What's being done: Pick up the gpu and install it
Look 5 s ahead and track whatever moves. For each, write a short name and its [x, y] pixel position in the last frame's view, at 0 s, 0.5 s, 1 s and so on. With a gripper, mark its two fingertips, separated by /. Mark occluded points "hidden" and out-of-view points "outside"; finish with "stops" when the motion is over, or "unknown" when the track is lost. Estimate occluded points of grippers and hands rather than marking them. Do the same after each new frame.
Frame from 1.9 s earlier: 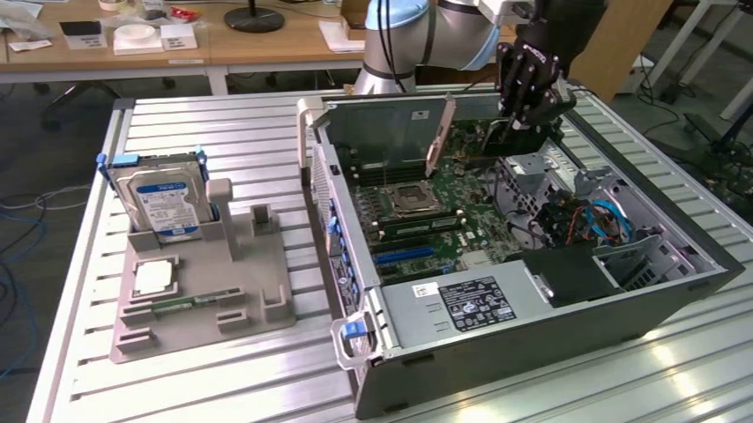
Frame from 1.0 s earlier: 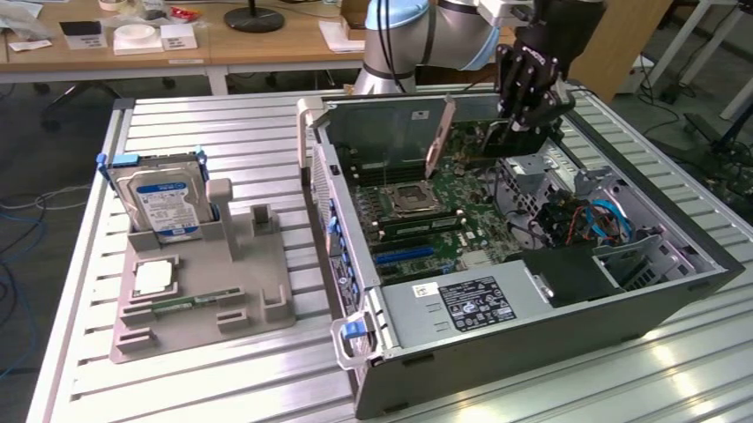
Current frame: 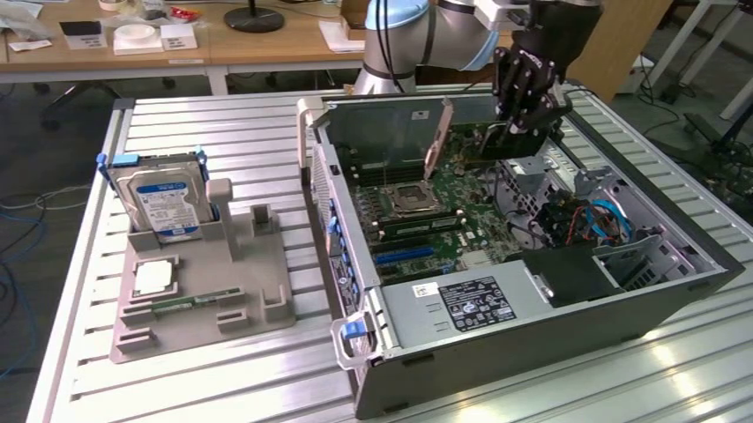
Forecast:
graphics card with metal bracket: [488, 141] [487, 143] [488, 146] [491, 149] [488, 150] [485, 152] [481, 153] [478, 154] [475, 154] stops
black robot gripper: [505, 141]/[502, 132] [504, 143]/[502, 133] [505, 146]/[503, 136] [507, 149]/[505, 140] [504, 150]/[502, 141] [501, 152]/[499, 142] [498, 153]/[496, 144] [495, 154]/[492, 145] [492, 154]/[489, 145] stops

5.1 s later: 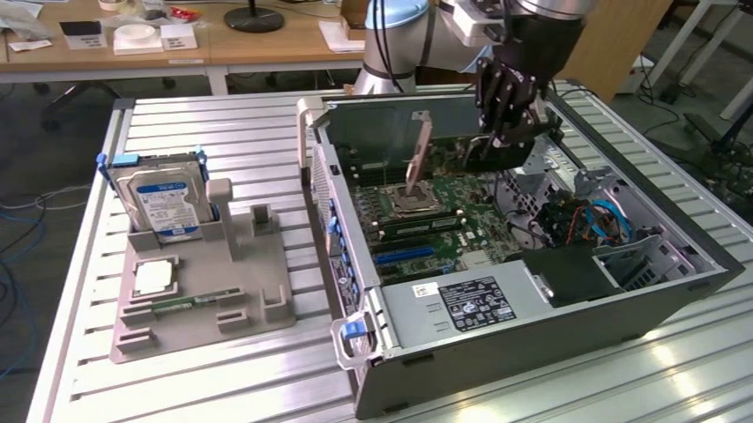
graphics card with metal bracket: [471, 155] [468, 157] [467, 159] [466, 160] [463, 162] [462, 166] [460, 169] [459, 174] [458, 178] stops
black robot gripper: [487, 155]/[485, 146] [485, 157]/[483, 148] [483, 159]/[481, 150] [482, 160]/[480, 150] [480, 162]/[478, 153] [478, 166]/[475, 156] [475, 169]/[473, 160] [474, 174]/[472, 165] [474, 178]/[471, 169] stops

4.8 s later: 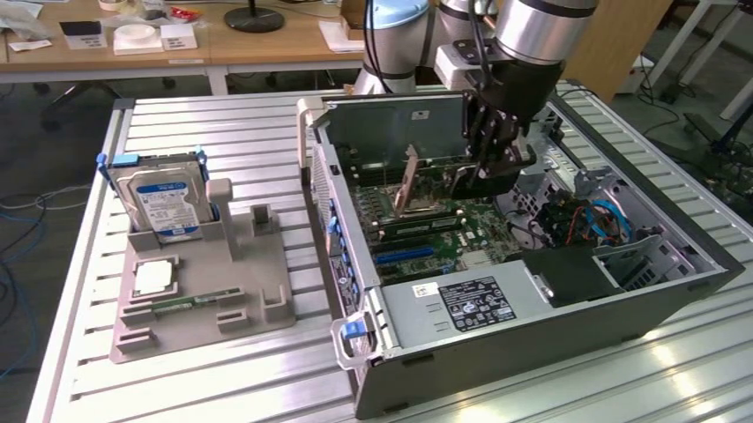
graphics card with metal bracket: [458, 180] [455, 182] [452, 186] [449, 190] [446, 194] [443, 196] [441, 198] [439, 201] [437, 204] stops
black robot gripper: [473, 181]/[471, 172] [470, 183]/[468, 174] [468, 187]/[465, 178] [464, 191]/[461, 182] [460, 195]/[458, 185] [457, 197]/[455, 188] [455, 200]/[453, 190] [454, 202]/[451, 193] [451, 205]/[449, 195] [448, 207]/[445, 198] [446, 209]/[443, 199]

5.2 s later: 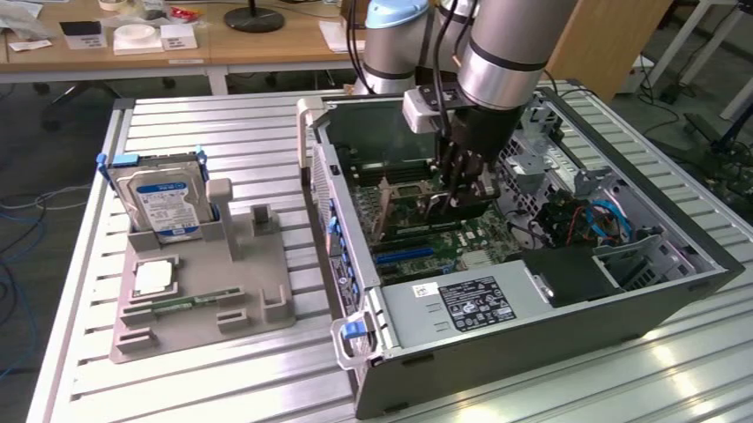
graphics card with metal bracket: [432, 208] [431, 209] [430, 210] [429, 211] [427, 214] [426, 215] [425, 217] [424, 218] stops
black robot gripper: [445, 209]/[442, 200] [443, 210]/[441, 201] [442, 211]/[439, 202] [441, 213]/[438, 203] [439, 215]/[437, 206] [438, 216]/[436, 207] [437, 218]/[435, 208] [436, 219]/[434, 210] stops

